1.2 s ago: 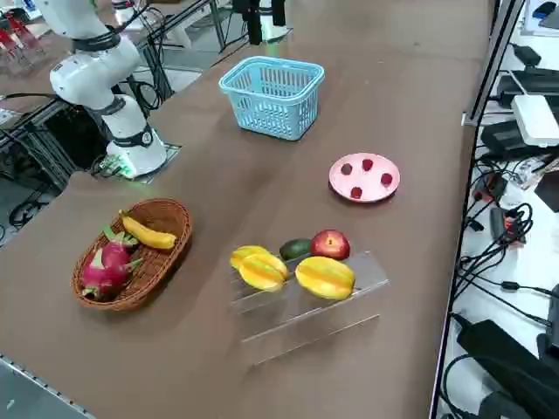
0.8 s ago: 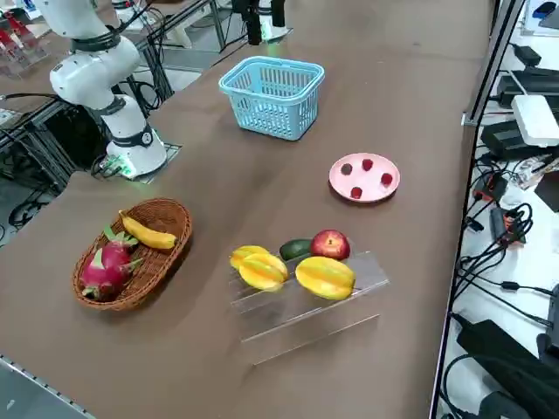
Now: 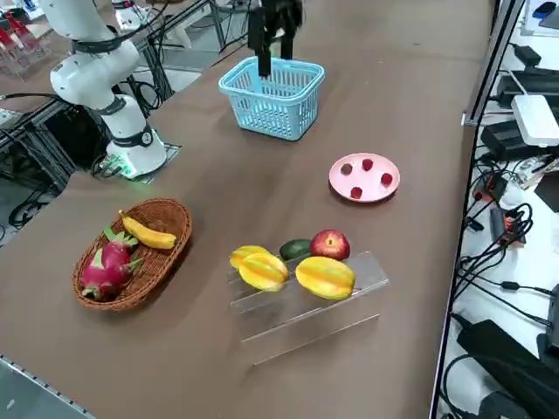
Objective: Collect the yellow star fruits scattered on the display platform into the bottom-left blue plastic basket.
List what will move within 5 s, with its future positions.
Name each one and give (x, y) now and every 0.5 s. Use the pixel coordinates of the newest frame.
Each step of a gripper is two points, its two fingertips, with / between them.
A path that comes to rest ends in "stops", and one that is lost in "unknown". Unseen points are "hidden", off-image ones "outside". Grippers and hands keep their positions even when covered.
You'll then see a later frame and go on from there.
large yellow star fruit: (325, 278) (325, 278) (325, 278) (325, 278) (325, 278) (325, 278) (325, 278) (325, 278) (330, 278) (329, 273) (321, 225)
gripper: (264, 77)/(287, 61) (279, 127)/(298, 109) (265, 181)/(286, 156) (271, 225)/(293, 193) (283, 257)/(305, 221) (298, 266)/(317, 229) (302, 287)/(320, 249) (307, 291)/(324, 255) (320, 278)/(326, 265) (322, 274)/(327, 264) (311, 237)/(315, 228)

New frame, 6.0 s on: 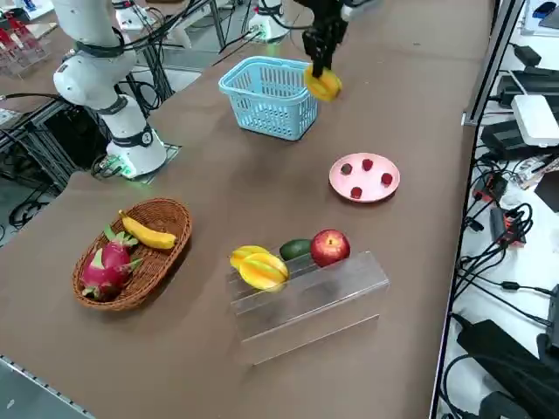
large yellow star fruit: (322, 82) (299, 65) (290, 74) (285, 90) (280, 107) (277, 112) (274, 114) stops
gripper: (319, 76)/(324, 72) (294, 55)/(300, 52) (277, 59)/(282, 56) (268, 62)/(288, 52) (270, 62)/(294, 47) (250, 109)/(275, 87) (215, 209)/(239, 177) (224, 256)/(244, 221) (233, 271)/(250, 236) (236, 282)/(252, 247) (239, 283)/(253, 253)

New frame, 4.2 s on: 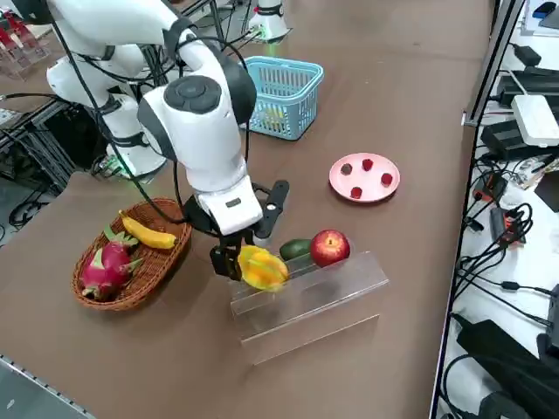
medium yellow star fruit: (263, 271) (266, 271) (269, 271) (270, 268) (269, 253) (268, 238) (280, 172) (298, 87) (293, 81) (280, 100) (278, 106)
gripper: (236, 278)/(252, 243) (236, 285)/(252, 250) (246, 279)/(254, 259) (254, 273)/(256, 267) (258, 270)/(260, 265) (250, 246)/(252, 243) (250, 179)/(252, 177) (288, 77)/(290, 75) (289, 30)/(290, 29) (269, 46)/(270, 46) (266, 49)/(278, 42)

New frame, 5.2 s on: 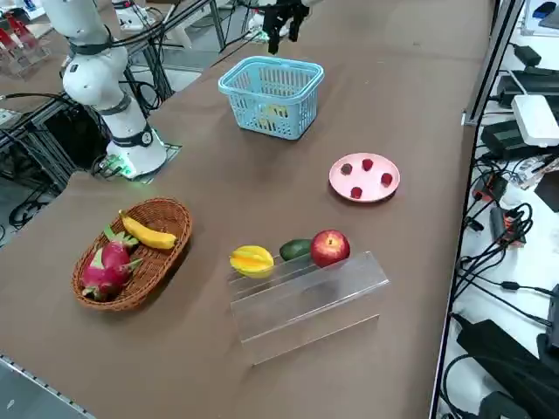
small yellow star fruit: (252, 261) (252, 261) (252, 261) (252, 261) (252, 261) (252, 261) (252, 261) (252, 261) (253, 262) (254, 263) (261, 215)
gripper: (272, 52)/(292, 40) (263, 115)/(288, 99) (249, 198)/(272, 173) (240, 241)/(261, 213) (242, 255)/(262, 227) (244, 257)/(264, 230) (241, 263)/(260, 236) (234, 270)/(254, 243) (243, 267)/(255, 248) (249, 261)/(253, 255) (246, 246)/(250, 239)

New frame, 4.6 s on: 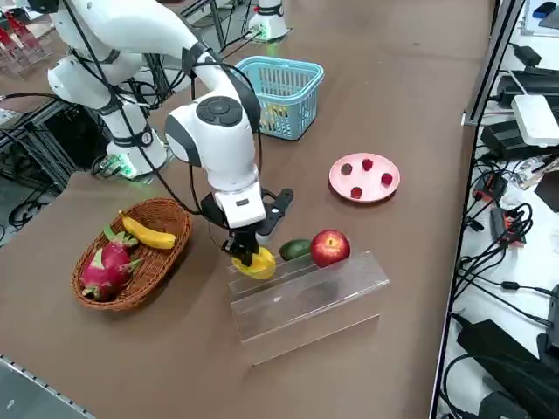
small yellow star fruit: (254, 263) (263, 199) (272, 136) (281, 85) (287, 65) (285, 100) (284, 104) (283, 108) stops
gripper: (249, 261)/(253, 255) (245, 231)/(249, 225) (256, 146)/(261, 142) (280, 69)/(285, 66) (284, 52)/(288, 50) (269, 58)/(284, 53) (266, 43)/(288, 34) (242, 50)/(265, 35) (211, 45)/(235, 28) (232, 34)/(250, 18) (244, 37)/(261, 21)

